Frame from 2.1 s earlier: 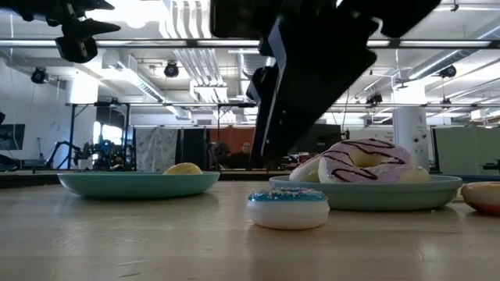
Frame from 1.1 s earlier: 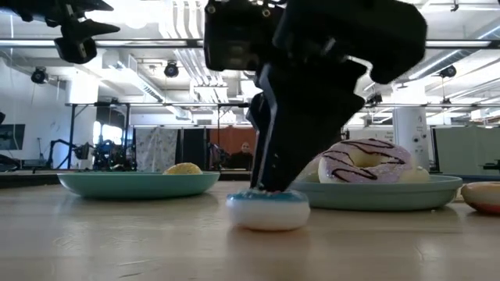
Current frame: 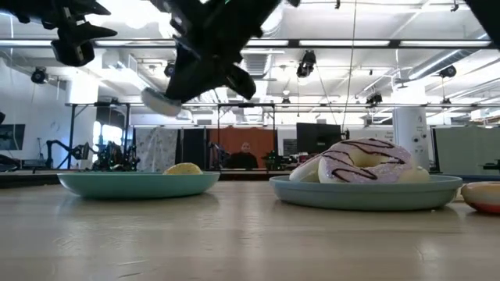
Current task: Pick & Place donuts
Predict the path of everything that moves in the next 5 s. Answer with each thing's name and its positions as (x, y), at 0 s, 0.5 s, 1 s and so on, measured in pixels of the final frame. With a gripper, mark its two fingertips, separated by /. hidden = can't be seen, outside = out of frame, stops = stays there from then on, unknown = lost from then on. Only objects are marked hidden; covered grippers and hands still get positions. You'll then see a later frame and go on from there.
small tan donut with red icing: (487, 198) (487, 198) (487, 198) (487, 198) (487, 198) (487, 198) (487, 198) (487, 198) (483, 199) (485, 182) (375, 82)
robot's left gripper: (119, 41)/(118, 27) (115, 34)/(113, 20) (109, 28)/(106, 13) (108, 31)/(105, 17) (116, 59)/(115, 45) (129, 50)/(128, 36) (135, 61)/(136, 49) (137, 68)/(140, 56) (138, 70)/(141, 58) (138, 70)/(141, 58) (146, 45)/(146, 32)
robot's right gripper: (171, 108)/(172, 108) (156, 161)/(156, 161) (148, 164)/(159, 167) (168, 113)/(184, 117) (266, 86)/(277, 91) (454, 107)/(447, 115) outside outside outside/(493, 200) outside (369, 67)/(369, 67)

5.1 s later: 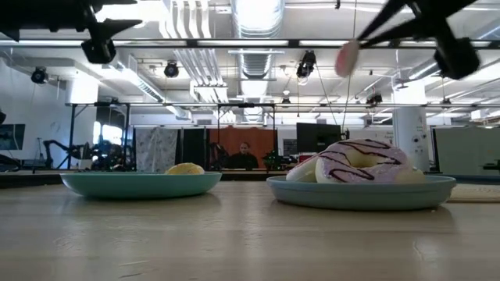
small tan donut with red icing: (347, 58) (295, 52) (244, 46) (213, 40) (212, 36) (212, 35) (212, 34) (211, 35) (209, 42) (173, 80) (146, 124)
robot's left gripper: (148, 31)/(146, 18) (160, 28)/(159, 17) (176, 28)/(176, 25) (179, 33)/(181, 36) (192, 27)/(195, 31) (201, 30)/(205, 35) (206, 34)/(210, 38) (205, 34)/(209, 37) (206, 39)/(206, 39) (168, 75)/(168, 75) (126, 135)/(126, 135)
robot's right gripper: (352, 53)/(352, 53) (276, 42)/(276, 42) (234, 43)/(234, 43) (219, 36)/(219, 36) (220, 33)/(220, 33) (219, 31)/(219, 31) (219, 31)/(219, 31) (219, 32)/(219, 32) (219, 30)/(222, 42) (237, 24)/(247, 44) (240, 26)/(250, 44)

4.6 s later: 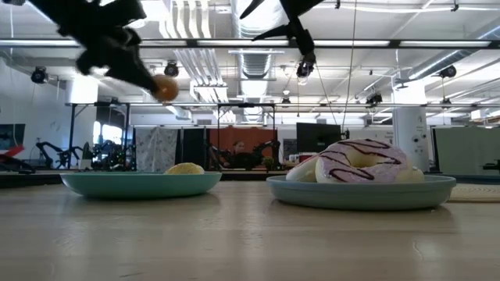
small tan donut with red icing: (164, 88) (142, 132) (122, 169) (112, 173) hidden hidden hidden hidden hidden hidden hidden
robot's left gripper: (157, 85)/(157, 85) (123, 144)/(123, 144) (115, 167)/(115, 167) (98, 175)/(91, 179) (104, 123)/(95, 121) (114, 45)/(110, 31) (123, 57)/(121, 40) (124, 43)/(116, 28) (115, 60)/(105, 47) (110, 82)/(103, 68) (111, 68)/(105, 53)
robot's right gripper: (240, 22)/(250, 41) (240, 25)/(250, 44) (239, 25)/(250, 44) (240, 29)/(251, 47) (240, 23)/(250, 42) outside/(285, 5) (348, 32)/(351, 50) (378, 33)/(376, 52) (378, 52)/(377, 68) (385, 91)/(384, 104) (398, 128)/(397, 137)

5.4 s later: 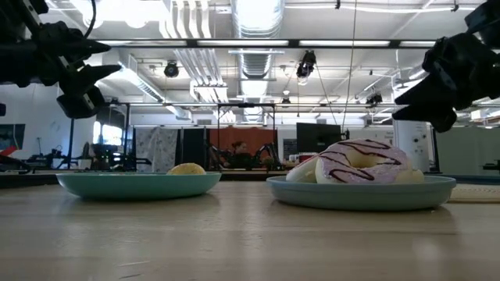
robot's left gripper: (114, 71)/(107, 57) (113, 71)/(107, 57) (113, 70)/(107, 56) (114, 71)/(108, 57) (116, 71)/(109, 59) (123, 77)/(117, 72) stops
robot's right gripper: (395, 106)/(393, 118) (388, 61)/(383, 78) (388, 63)/(383, 80) (388, 63)/(383, 80) (388, 63)/(383, 80) (388, 63)/(383, 80) (388, 63)/(383, 80) (388, 63)/(383, 80) (405, 52)/(391, 66) (419, 51)/(399, 63) (419, 52)/(399, 63)

